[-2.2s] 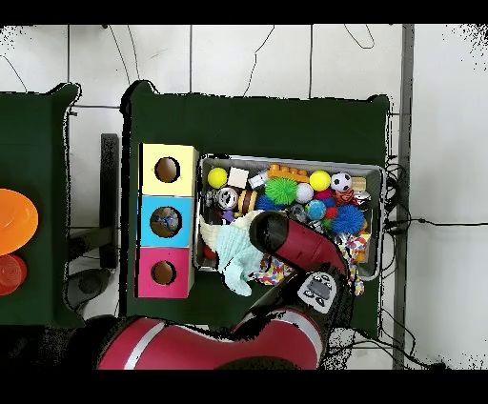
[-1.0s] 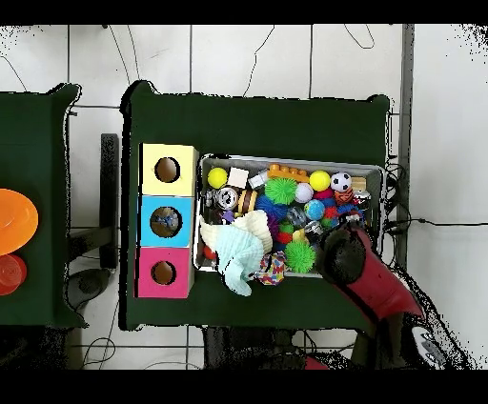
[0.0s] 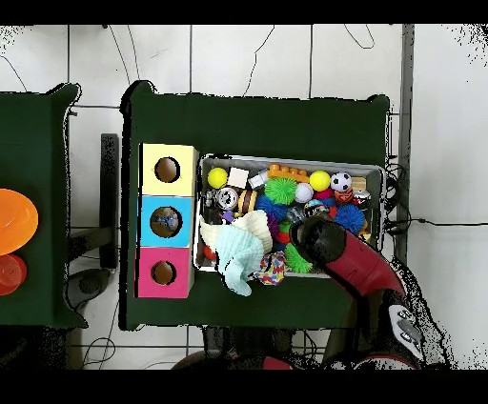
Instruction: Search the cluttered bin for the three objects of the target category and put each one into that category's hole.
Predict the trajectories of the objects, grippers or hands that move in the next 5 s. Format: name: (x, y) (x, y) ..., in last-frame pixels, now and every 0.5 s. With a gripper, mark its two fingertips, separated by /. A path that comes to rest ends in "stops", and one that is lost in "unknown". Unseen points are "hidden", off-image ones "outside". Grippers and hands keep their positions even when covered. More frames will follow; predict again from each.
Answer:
gripper: (321, 214)/(326, 228) (346, 213)/(350, 227) (384, 212)/(386, 227) (387, 193)/(390, 208) (362, 174)/(367, 188) (339, 171)/(346, 184) (346, 191)/(351, 205) (339, 209)/(343, 223) (321, 206)/(326, 219) (316, 206)/(321, 219) (316, 206)/(321, 219)

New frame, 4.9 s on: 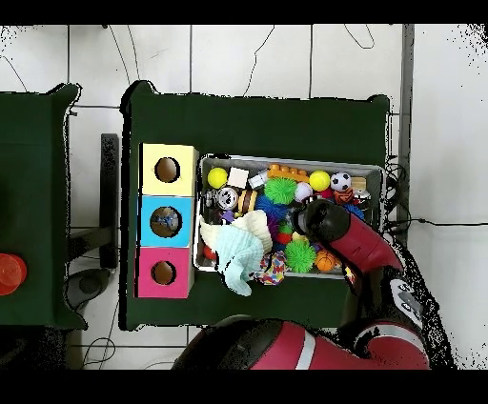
clear capsule ball with blue toy: (297, 216) (297, 216) hidden hidden hidden hidden (286, 220) (284, 222) (284, 220) (284, 221) (281, 217)
gripper: (316, 206)/(321, 219) (311, 207)/(316, 221) (298, 208)/(303, 221) (297, 209)/(302, 222) (297, 210)/(301, 223) (296, 209)/(300, 222) (293, 208)/(296, 221) (290, 217)/(292, 230) (290, 215)/(291, 228) (292, 217)/(293, 231) (285, 211)/(286, 225)

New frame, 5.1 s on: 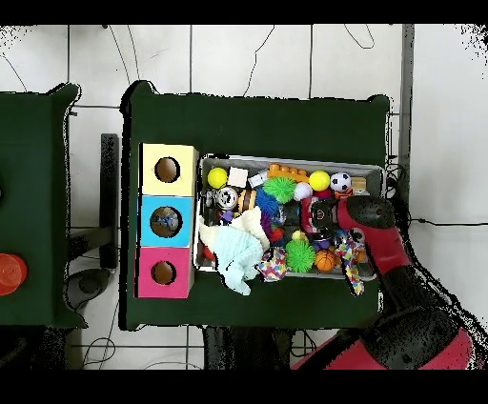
clear capsule ball with blue toy: (280, 216) (279, 215) (278, 214) (276, 213) (274, 213) (267, 211) (266, 211) (266, 210) (264, 210) (251, 211) (243, 211)
blue spiky ball: (266, 201) (265, 200) (265, 200) (265, 199) (262, 199) (253, 197) stops
polka-dot cloth: (351, 261) (351, 261) (351, 261) (351, 261) (351, 261) (351, 261) (351, 261) (351, 261) (350, 261) (344, 263) (334, 268)
gripper: (285, 211)/(286, 224) (283, 210)/(284, 223) (282, 209)/(282, 223) (282, 208)/(282, 222) (282, 209)/(282, 221) (282, 215)/(282, 215) (282, 214)/(282, 214) (281, 215)/(281, 215) (280, 213)/(280, 213) (261, 216)/(261, 216) (249, 223)/(249, 223)

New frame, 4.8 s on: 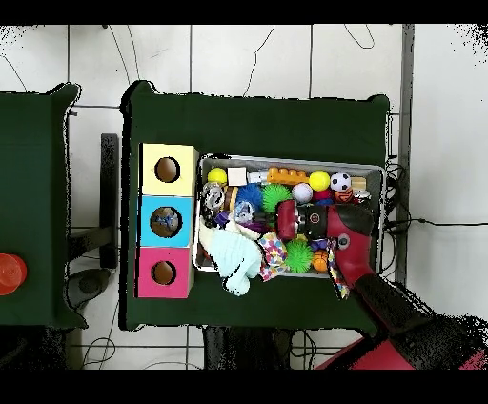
clear capsule ball with blue toy: (244, 211) (241, 211) (246, 202) (246, 200) (246, 197) (248, 189) stops
cream cloth: (230, 235) (230, 236) (230, 236) (230, 236) (230, 236) (231, 233) (232, 233) (235, 232) (237, 230) (240, 229) (239, 224)
light blue cloth: (234, 259) (233, 259) (233, 259) (233, 259) (233, 259) (236, 257) (239, 256) (241, 254) (246, 254) (246, 257) (240, 258)
polka-dot cloth: (339, 267) (327, 269) (321, 269) (324, 266) (325, 261) (324, 253) (323, 253) (323, 251) (326, 250) (326, 252) (326, 256)
gripper: (254, 220)/(254, 220) (242, 227)/(242, 227) (235, 228)/(235, 228) (234, 231)/(234, 231) (233, 231)/(233, 231) (234, 225)/(234, 225) (239, 225)/(239, 225) (245, 224)/(245, 224) (264, 227)/(264, 227) (270, 228)/(270, 228) (274, 228)/(274, 228)

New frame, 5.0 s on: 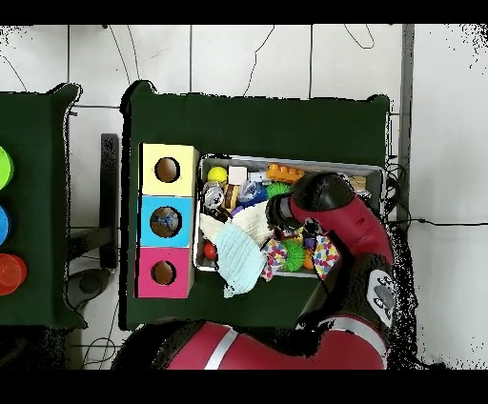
long orange toy brick: (286, 173) (284, 180) (277, 183) stops
gripper: (271, 230)/(271, 230) (314, 204)/(314, 204) (323, 196)/(323, 196) (324, 196)/(324, 196) (329, 197)/(329, 197) (336, 198)/(336, 198) (356, 201)/(356, 201) (338, 191)/(338, 191) (329, 172)/(329, 172) (315, 168)/(315, 168) (279, 171)/(279, 171)

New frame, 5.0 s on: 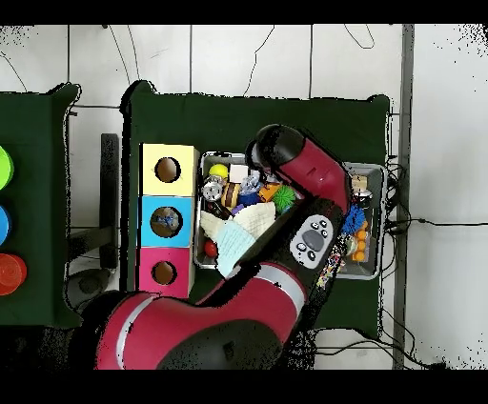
clear capsule ball with blue toy: (251, 186) (251, 186) (251, 186) (251, 186) (251, 186) (251, 186) (251, 186) (251, 186) (251, 189) (249, 193) (246, 201)
gripper: (276, 171)/(276, 171) (260, 163)/(260, 163) (264, 153)/(264, 153) (259, 157)/(259, 157) (244, 158)/(244, 162) (244, 159)/(243, 174) (251, 176)/(249, 191) (262, 173)/(260, 188) (274, 170)/(273, 184) (272, 172)/(270, 186) (254, 172)/(252, 186)

